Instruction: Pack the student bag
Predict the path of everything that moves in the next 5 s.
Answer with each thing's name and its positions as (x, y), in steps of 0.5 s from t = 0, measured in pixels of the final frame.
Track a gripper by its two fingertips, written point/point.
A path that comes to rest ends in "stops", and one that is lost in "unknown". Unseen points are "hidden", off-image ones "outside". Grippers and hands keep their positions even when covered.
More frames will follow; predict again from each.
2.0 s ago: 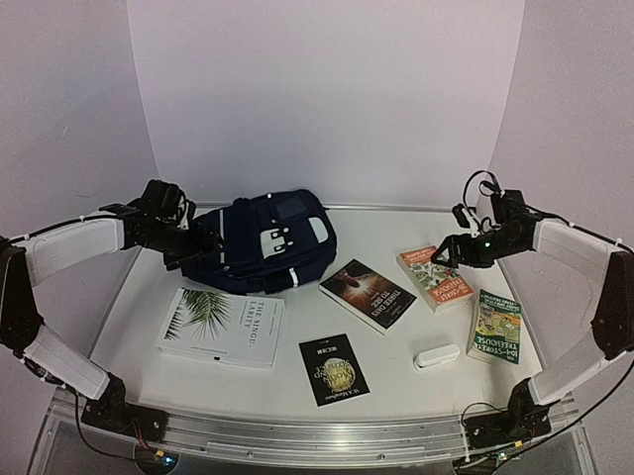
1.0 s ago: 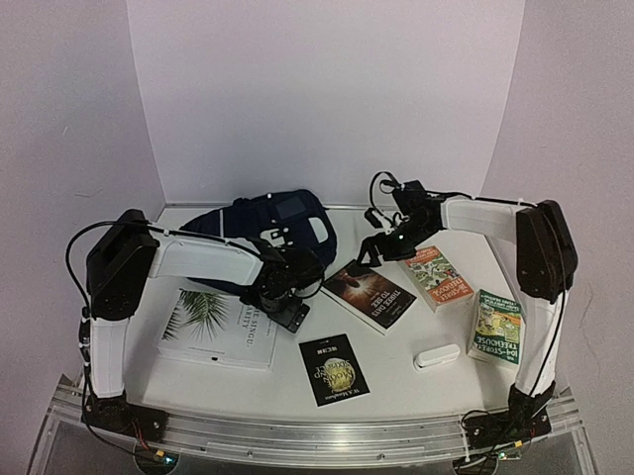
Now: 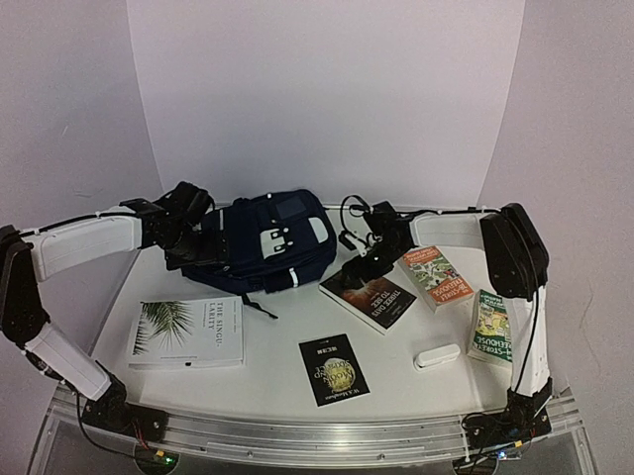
navy blue backpack: (262, 243) (262, 243) (262, 243) (262, 243) (262, 243) (267, 241) (268, 239) (269, 238) (272, 234) (271, 233) (261, 237)
dark Three Days to See book: (368, 296) (368, 296) (368, 296) (368, 305) (368, 314) stops
left gripper: (205, 265)/(222, 254) (197, 252)/(206, 234) (200, 255)/(209, 236) (202, 258)/(210, 240) (205, 265)/(213, 249) (202, 254)/(207, 242) (196, 249)/(201, 240) (196, 242)/(199, 237) (201, 224)/(203, 219) (202, 211)/(203, 206) (193, 215)/(194, 210)
right gripper: (341, 284)/(346, 289) (336, 295)/(342, 300) (339, 267)/(345, 273) (338, 279)/(344, 283) (338, 291)/(344, 295) (334, 276)/(339, 281) (331, 253)/(332, 271) (326, 247)/(329, 266) (332, 242)/(335, 253) (324, 238)/(328, 246) (316, 238)/(321, 247)

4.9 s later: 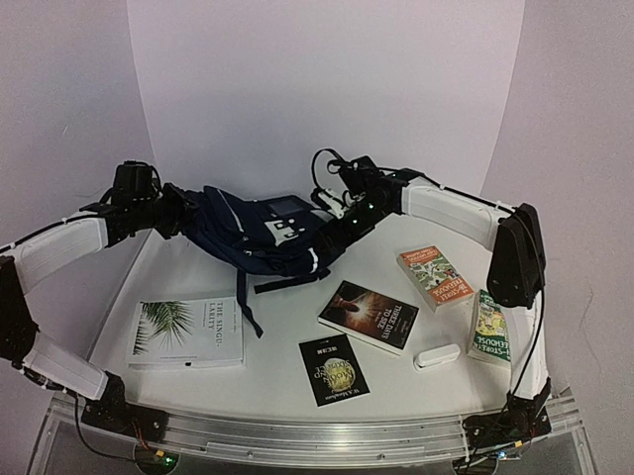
navy blue backpack: (263, 233) (266, 244) (292, 244) (300, 247) (301, 249) (299, 259) (297, 262) (288, 260) (277, 257) (292, 266) (306, 271)
left gripper: (194, 210)/(195, 205) (201, 224)/(202, 219) (231, 230)/(232, 225) (239, 232)/(239, 227) (236, 220)/(230, 210) (216, 192)/(197, 173) (237, 233)/(248, 212) (235, 233)/(245, 218) (227, 222)/(229, 217) (243, 232)/(244, 228) (257, 235)/(258, 230)
right gripper: (316, 237)/(320, 244) (305, 234)/(311, 246) (268, 220)/(276, 233) (263, 241)/(273, 253) (283, 248)/(293, 260) (301, 253)/(308, 257) (304, 248)/(310, 252) (301, 240)/(307, 243) (297, 231)/(303, 234) (295, 234)/(301, 238) (285, 237)/(291, 242)

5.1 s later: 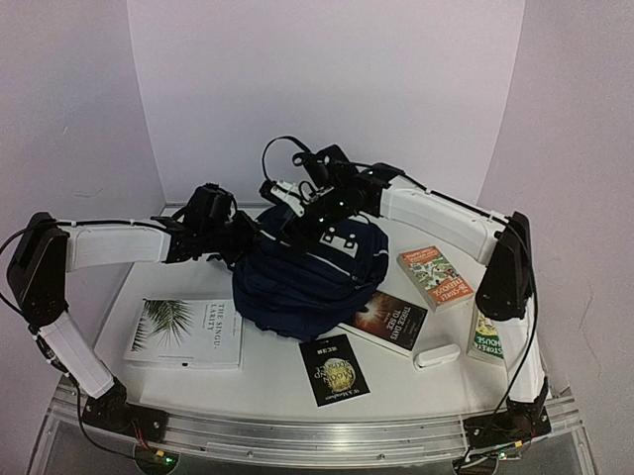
navy blue backpack: (307, 271) (302, 270) (310, 268) (313, 271) (316, 274) (316, 275) (317, 276) (312, 273) (299, 267) stops
left gripper: (259, 235)/(260, 230) (253, 235)/(253, 229) (221, 186)/(190, 173) (228, 233)/(214, 223) (236, 279)/(239, 272) (241, 293)/(245, 282) (243, 287)/(245, 281) (237, 283)/(238, 279) (224, 285)/(225, 281) (225, 290)/(226, 285) (240, 290)/(241, 285)
right gripper: (283, 237)/(289, 242) (279, 252)/(285, 256) (306, 238)/(312, 241) (310, 241)/(316, 244) (313, 244)/(319, 247) (316, 241)/(322, 244) (318, 240)/(323, 243) (319, 236)/(324, 239) (313, 229)/(319, 232) (308, 230)/(314, 233) (311, 235)/(317, 238)

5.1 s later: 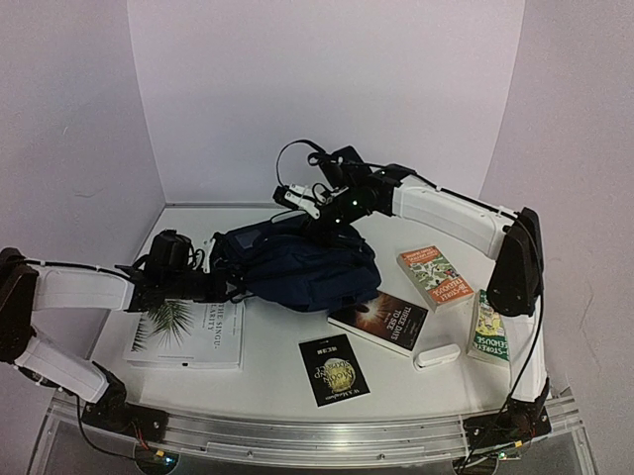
navy blue backpack: (298, 263) (297, 256) (294, 250) (290, 250) (295, 247) (293, 245) stops
left gripper: (244, 290)/(245, 285) (241, 277)/(242, 273) (237, 266)/(238, 262) (231, 269)/(232, 264) (259, 278)/(259, 268) (276, 272)/(278, 261) (294, 267)/(297, 255) (299, 261)/(301, 248) (272, 252)/(271, 238) (253, 246)/(251, 233) (257, 249)/(255, 237)
right gripper: (312, 237)/(318, 239) (308, 232)/(314, 235) (305, 229)/(311, 232) (301, 230)/(307, 233) (308, 232)/(314, 235) (324, 239)/(331, 245) (341, 247)/(348, 254) (344, 257)/(352, 265) (317, 272)/(323, 283) (297, 284)/(302, 297) (299, 285)/(304, 298)

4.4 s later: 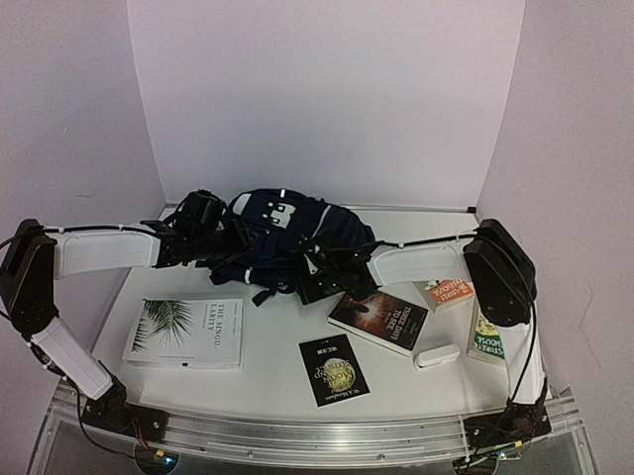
left gripper: (253, 245)/(250, 232) (256, 248)/(254, 236) (259, 251)/(258, 240) (262, 254)/(262, 244) (267, 269)/(270, 259) (274, 290)/(282, 282) (274, 294)/(281, 287) (272, 294)/(278, 288) (273, 287)/(278, 281) (276, 279)/(280, 275) (277, 279)/(281, 275)
right gripper: (296, 284)/(301, 297) (298, 285)/(303, 297) (300, 285)/(306, 298) (302, 286)/(308, 299) (306, 286)/(312, 297) (310, 286)/(317, 294) (314, 283)/(321, 290) (318, 280)/(324, 286) (314, 280)/(320, 286) (312, 274)/(317, 281) (314, 267)/(319, 276)

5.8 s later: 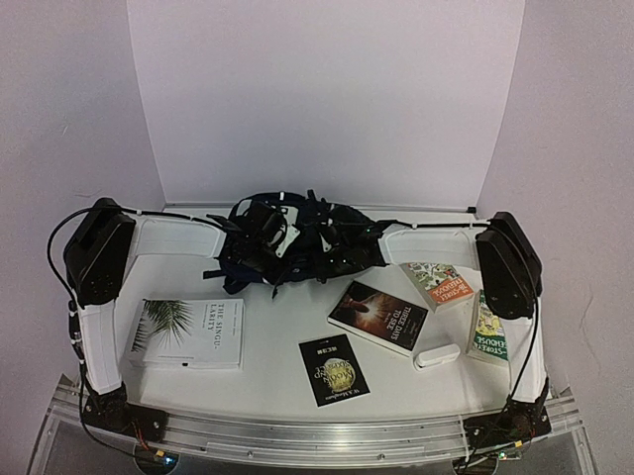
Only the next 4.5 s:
left gripper: (278, 281)/(282, 277) (278, 281)/(282, 277) (278, 281)/(282, 277) (278, 281)/(282, 277) (278, 281)/(282, 277) (278, 281)/(282, 277) (270, 280)/(274, 276) (252, 278)/(256, 274) (280, 283)/(288, 274) (290, 286)/(298, 278)
right gripper: (312, 270)/(317, 278) (326, 267)/(331, 274) (327, 271)/(331, 276) (326, 271)/(330, 276) (324, 276)/(328, 280) (325, 276)/(329, 280) (327, 278)/(331, 282) (328, 283)/(332, 288) (326, 281)/(330, 286) (323, 279)/(327, 284)

